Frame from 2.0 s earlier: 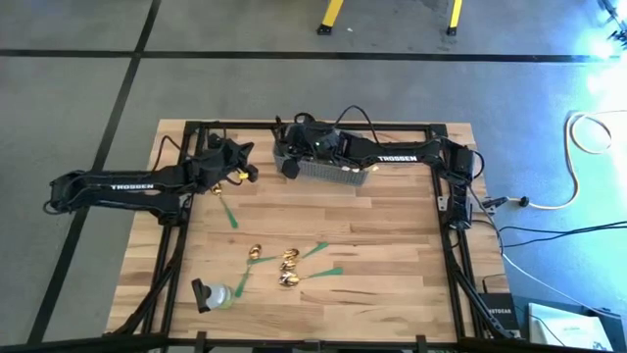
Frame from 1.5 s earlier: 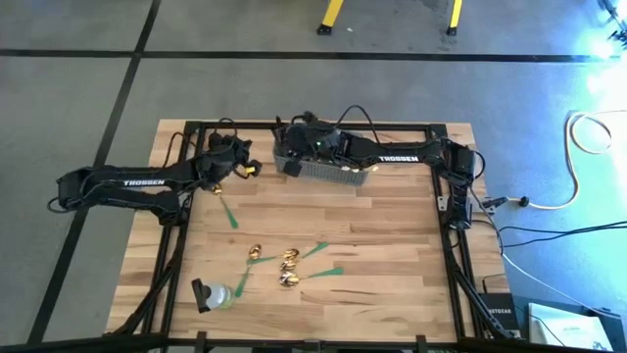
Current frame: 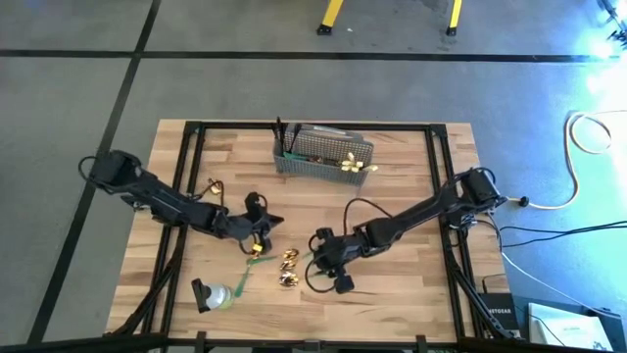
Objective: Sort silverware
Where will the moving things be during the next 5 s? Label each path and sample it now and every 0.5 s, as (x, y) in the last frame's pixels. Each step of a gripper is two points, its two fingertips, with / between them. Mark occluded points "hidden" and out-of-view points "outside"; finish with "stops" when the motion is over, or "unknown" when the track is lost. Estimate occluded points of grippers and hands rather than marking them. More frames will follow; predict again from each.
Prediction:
large gold spoon with green handle: (310, 276) (310, 276) (310, 280) (310, 280) (310, 260) (311, 226) (311, 197) (309, 177) (310, 167) stops
robot's left gripper: (284, 219)/(284, 219) (288, 225)/(289, 231) (287, 229)/(288, 237) (286, 231)/(287, 239) (286, 228)/(287, 235) (285, 222)/(288, 229) (291, 208)/(293, 215) (287, 194)/(291, 201) (304, 195)/(307, 201) (315, 187)/(322, 199) (320, 183)/(326, 195)
robot's right gripper: (316, 272)/(314, 265) (310, 277)/(309, 269) (307, 284)/(306, 277) (306, 287)/(305, 280) (306, 284)/(306, 283) (311, 246)/(311, 246) (295, 204)/(295, 204) (296, 169)/(296, 169) (304, 162)/(304, 162) stops

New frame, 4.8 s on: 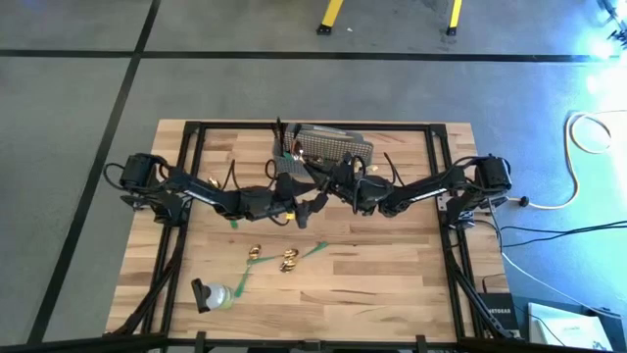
large gold spoon with green handle: (311, 169) (309, 171) (307, 172) (305, 174) (301, 171) (293, 161) (294, 152) (298, 154) (301, 158) (305, 161) (309, 160)
robot's left gripper: (318, 185)/(325, 197) (321, 181)/(326, 193) (322, 183)/(325, 190) (324, 186)/(324, 186) (322, 186)/(322, 186) (298, 173)/(298, 173) (293, 163)/(293, 163) (297, 176)/(297, 176) stops
robot's right gripper: (305, 163)/(305, 163) (303, 167)/(303, 167) (300, 170)/(300, 170) (300, 172)/(300, 172) (307, 178)/(316, 165) (325, 195)/(332, 179) (322, 164)/(320, 155) (304, 168)/(295, 168) (303, 161)/(296, 162) stops

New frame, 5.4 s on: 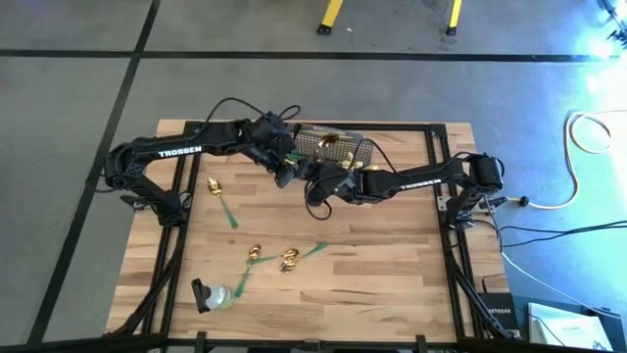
robot's left gripper: (298, 174)/(298, 174) (297, 172)/(298, 173) (296, 168)/(299, 173) (279, 150)/(284, 159) (249, 135)/(253, 146) (249, 157)/(252, 168) (261, 179)/(263, 189) (260, 185)/(262, 195) (261, 185)/(264, 195) (275, 215)/(276, 226) (277, 239)/(279, 251)
robot's right gripper: (299, 164)/(299, 164) (300, 164)/(299, 164) (300, 165)/(300, 165) (299, 154)/(299, 154) (283, 143)/(283, 143) (286, 135)/(286, 135) (285, 138)/(285, 138) (289, 135)/(290, 134) (283, 144)/(286, 138) (288, 162)/(292, 154) (296, 200)/(298, 193)

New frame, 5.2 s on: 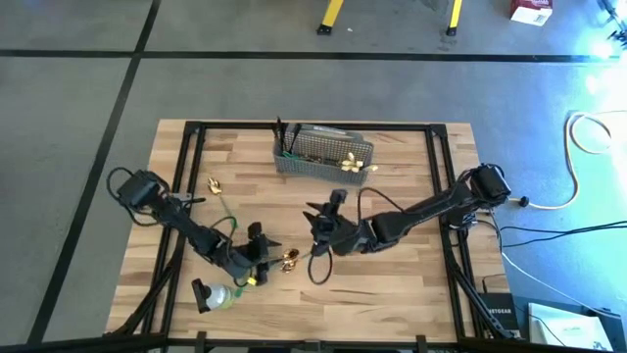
small gold spoon with green handle: (273, 258) (273, 258) (273, 258) (279, 246) (291, 219) (301, 178) (315, 166) (321, 169) (323, 171) (324, 172) (322, 160)
robot's left gripper: (282, 246)/(283, 258) (280, 249)/(282, 261) (281, 254)/(282, 259) (287, 249)/(287, 249) (301, 218)/(301, 218) (315, 170)/(315, 170) (325, 165)/(325, 165) (331, 164)/(331, 164) (333, 170)/(333, 170) (338, 176)/(338, 176) (333, 156)/(333, 156)
robot's right gripper: (304, 210)/(306, 203) (308, 216)/(311, 209) (308, 217)/(311, 209) (317, 221)/(320, 214) (342, 230)/(344, 223) (361, 231)/(363, 225) (359, 231)/(361, 224) (335, 218)/(335, 212) (316, 195)/(316, 189) (322, 185)/(321, 180) (345, 180)/(346, 175)

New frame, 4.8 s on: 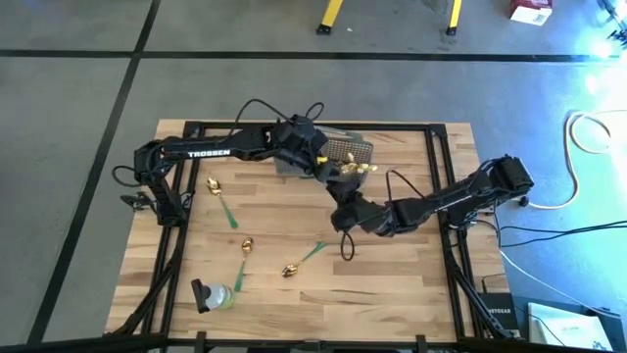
small gold spoon with green handle: (324, 172) (320, 155) (320, 156) (322, 160) stops
small gold spoon with green handle: (304, 259) (304, 259) (304, 259) (304, 259) (304, 259) (304, 259) (304, 259) (304, 259) (305, 253) (316, 213) (325, 156)
robot's left gripper: (337, 170)/(337, 170) (328, 145)/(328, 145) (331, 153)/(331, 153) (330, 150)/(333, 151) (328, 137)/(332, 142) (297, 186)/(299, 193) (280, 228)/(281, 236) (280, 233)/(282, 241) (280, 231)/(283, 238) (279, 226)/(283, 233) (293, 215)/(296, 223)
robot's right gripper: (327, 186)/(327, 181) (365, 178)/(368, 173) (370, 183)/(374, 178) (370, 183)/(374, 178) (364, 192)/(368, 186) (332, 245)/(331, 237) (303, 275)/(299, 269) (299, 267)/(297, 260) (302, 264)/(301, 264) (315, 221)/(315, 221) (317, 165)/(317, 165)

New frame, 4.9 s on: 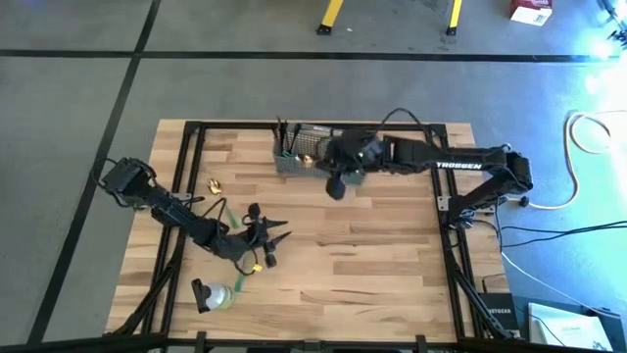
small gold spoon with green handle: (324, 157) (326, 150) (323, 204) (319, 258) (322, 288) (323, 292) (323, 292) (323, 292) (323, 292) (321, 277) (335, 230)
robot's left gripper: (288, 222)/(291, 230) (306, 184)/(309, 192) (313, 184)/(315, 192) (312, 188)/(314, 195) (305, 241)/(304, 244) (294, 269)/(294, 270) stops
robot's right gripper: (316, 167)/(316, 167) (319, 154)/(319, 154) (320, 144)/(321, 144) (331, 143)/(332, 142) (331, 230)/(331, 229) (324, 274)/(321, 270) (325, 293)/(317, 288) (325, 296)/(317, 293) (325, 293)/(321, 291) (326, 281)/(326, 281) (336, 211)/(336, 211)

